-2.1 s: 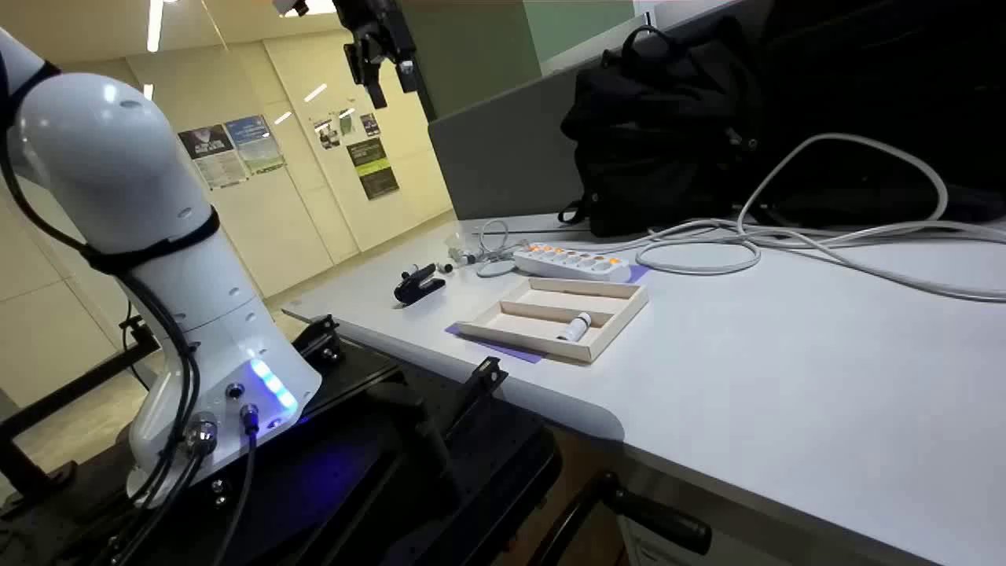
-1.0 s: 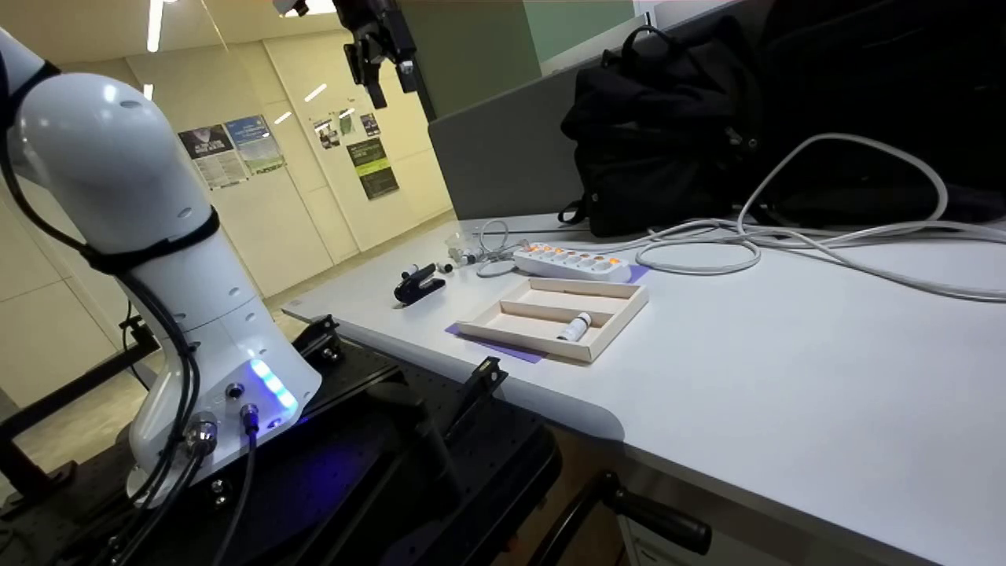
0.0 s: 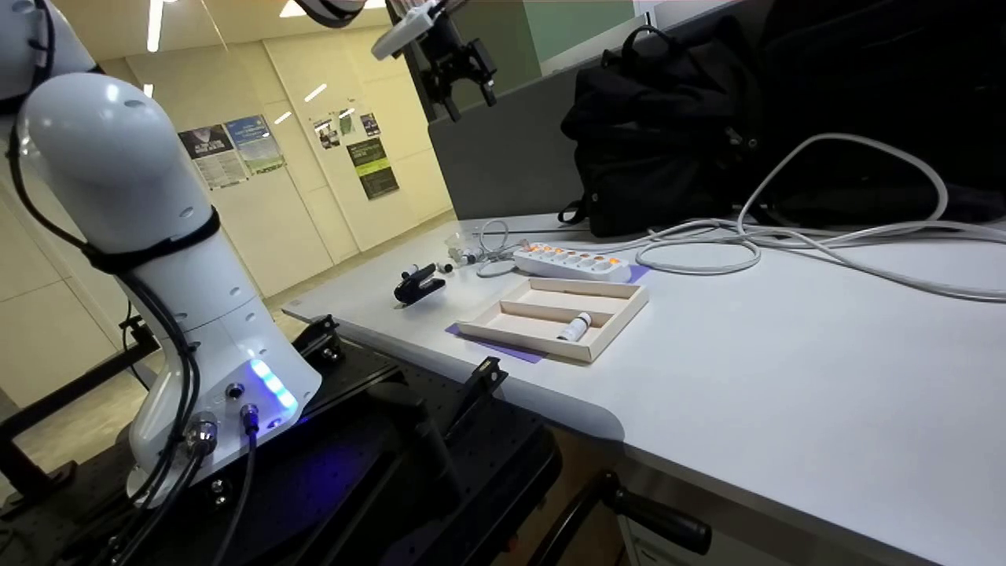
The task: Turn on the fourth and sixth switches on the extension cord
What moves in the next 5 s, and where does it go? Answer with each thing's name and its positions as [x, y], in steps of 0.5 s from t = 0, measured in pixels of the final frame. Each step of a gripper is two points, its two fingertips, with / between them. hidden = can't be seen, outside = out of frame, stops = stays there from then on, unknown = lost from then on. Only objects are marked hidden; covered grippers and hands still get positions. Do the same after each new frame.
gripper: [492, 103]/[458, 118] [545, 108]/[512, 124] [547, 111]/[515, 127] [558, 177]/[542, 181] [552, 217]/[552, 217] [560, 225]/[560, 225] [563, 243]/[563, 243] [572, 248]/[572, 248] stops

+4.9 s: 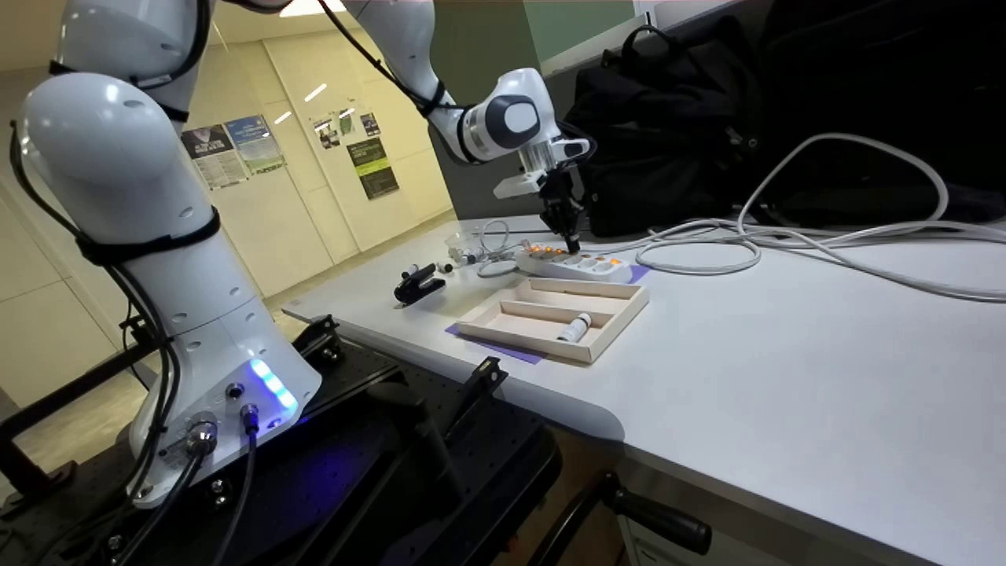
gripper: [576, 249]/[576, 249] [584, 255]/[584, 255] [596, 255]/[595, 255] [617, 246]/[617, 246] [602, 253]/[601, 252] [602, 262]/[602, 262] [603, 262]/[602, 262] [603, 262]/[603, 262] [610, 264]/[610, 264] stops

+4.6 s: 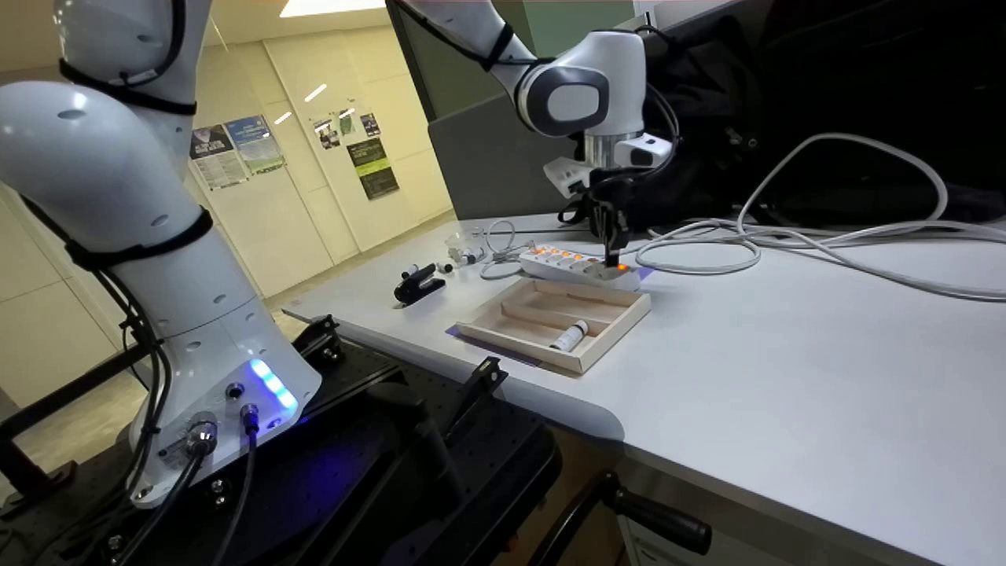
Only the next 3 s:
gripper: [613, 264]/[613, 264] [619, 263]/[619, 262] [618, 256]/[618, 256] [618, 254]/[618, 254] [613, 260]/[613, 260] [613, 259]/[613, 259] [628, 215]/[628, 215]

